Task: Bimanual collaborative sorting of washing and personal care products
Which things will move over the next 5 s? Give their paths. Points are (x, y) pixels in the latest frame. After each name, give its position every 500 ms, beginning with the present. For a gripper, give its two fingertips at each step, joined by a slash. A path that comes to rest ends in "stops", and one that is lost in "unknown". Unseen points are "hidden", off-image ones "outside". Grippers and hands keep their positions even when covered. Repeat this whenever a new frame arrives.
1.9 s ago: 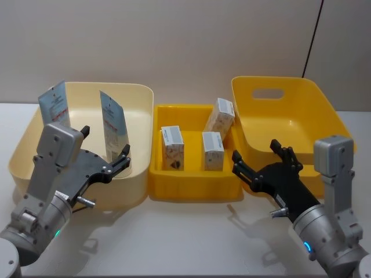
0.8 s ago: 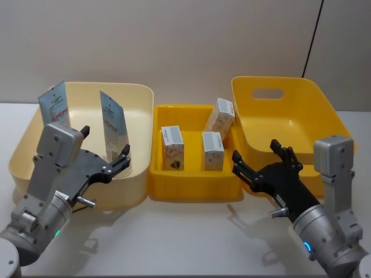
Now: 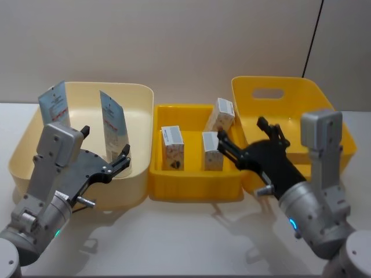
robot's right gripper: (222, 130)/(262, 118) (207, 98)/(250, 86) (205, 117)/(246, 105) (197, 152)/(236, 141) (187, 158)/(226, 148) (198, 154)/(237, 146) (197, 151)/(235, 144) (194, 148)/(231, 141) (193, 150)/(230, 143) (187, 148)/(224, 140) (192, 149)/(229, 142)

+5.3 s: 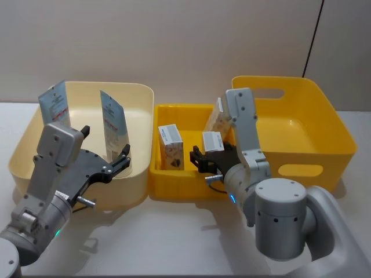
small white patterned carton: (213, 151) (214, 151) (215, 145) (226, 116) (255, 71) (288, 68) (288, 119) (280, 145) (271, 160) stops
robot's right gripper: (197, 149)/(227, 144) (206, 148)/(221, 146) (208, 142)/(223, 140) (215, 107)/(231, 106) (251, 57)/(268, 58) (290, 51)/(308, 52) (290, 81)/(309, 81) (279, 94)/(315, 94) (280, 95)/(319, 94) (296, 73)/(337, 75) (315, 55)/(358, 60)

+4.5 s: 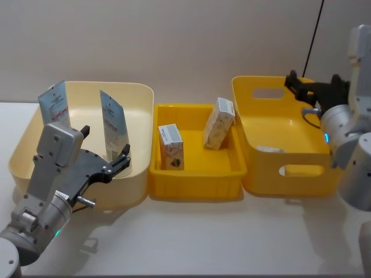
robot's left gripper: (86, 129)/(125, 148) (87, 126)/(125, 145) (95, 115)/(132, 135) (96, 114)/(132, 132) (88, 114)/(125, 131) (91, 113)/(126, 130) (90, 112)/(125, 129) (97, 112)/(131, 129) (98, 112)/(131, 129) (97, 113)/(128, 129) (103, 116)/(121, 125)
robot's right gripper: (296, 73)/(337, 75) (315, 55)/(358, 60) (322, 49)/(366, 55) (325, 47)/(369, 54) stops

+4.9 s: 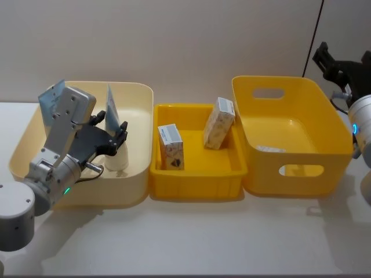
blue and white cleanser tube: (115, 130) (116, 129) (116, 128) (116, 127) (114, 115) (112, 104) (110, 93) (125, 69) (140, 46) (155, 24) (165, 13)
robot's left gripper: (102, 115)/(122, 126) (106, 118)/(117, 124) (107, 119)/(115, 123) (107, 119)/(115, 123) (107, 119)/(115, 124) (105, 108)/(113, 112) (102, 84)/(111, 89) (110, 65)/(118, 70) (129, 37)/(137, 42) (148, 6)/(156, 13) outside/(164, 3)
robot's right gripper: (326, 46)/(370, 53) (326, 46)/(370, 53) (326, 46)/(370, 53) (326, 46)/(370, 53) (326, 46)/(370, 53) (326, 46)/(370, 53) (325, 46)/(370, 53) (326, 46)/(370, 53) (308, 27)/(351, 31) (272, 22)/(313, 18) (235, 38)/(271, 24)

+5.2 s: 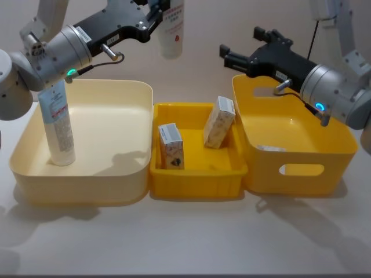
blue and white cleanser tube: (168, 12) (173, 14) (176, 17) (177, 21) (177, 22) (176, 22) stops
robot's left gripper: outside/(167, 2) outside/(172, 3) outside/(175, 7) (169, 4)/(176, 11) (169, 4)/(176, 11) (168, 5)/(175, 12) stops
robot's right gripper: (223, 49)/(256, 31) (200, 74)/(225, 48) (191, 76)/(213, 48) (188, 64)/(212, 38) (177, 61)/(202, 35) (171, 52)/(197, 26) (164, 47)/(191, 22) (165, 42)/(184, 24) (166, 41)/(182, 26) stops

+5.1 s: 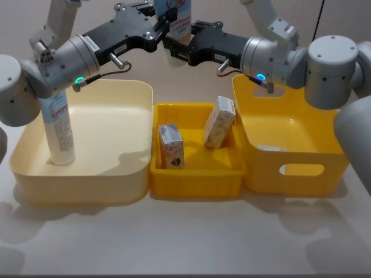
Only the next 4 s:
blue and white cleanser tube: (173, 23) (173, 23) (185, 21) (230, 19) (264, 25) (264, 46) (266, 69) (271, 92) (276, 115)
robot's left gripper: (167, 7)/(174, 13) (162, 0)/(181, 19) outside/(186, 24) stops
robot's right gripper: (166, 39)/(180, 26) (166, 39)/(181, 26) (178, 38)/(192, 25) (220, 35)/(235, 23) (260, 41)/(277, 30) (258, 68)/(274, 58) (262, 83)/(278, 73) (259, 91)/(288, 73) (259, 92)/(289, 75)

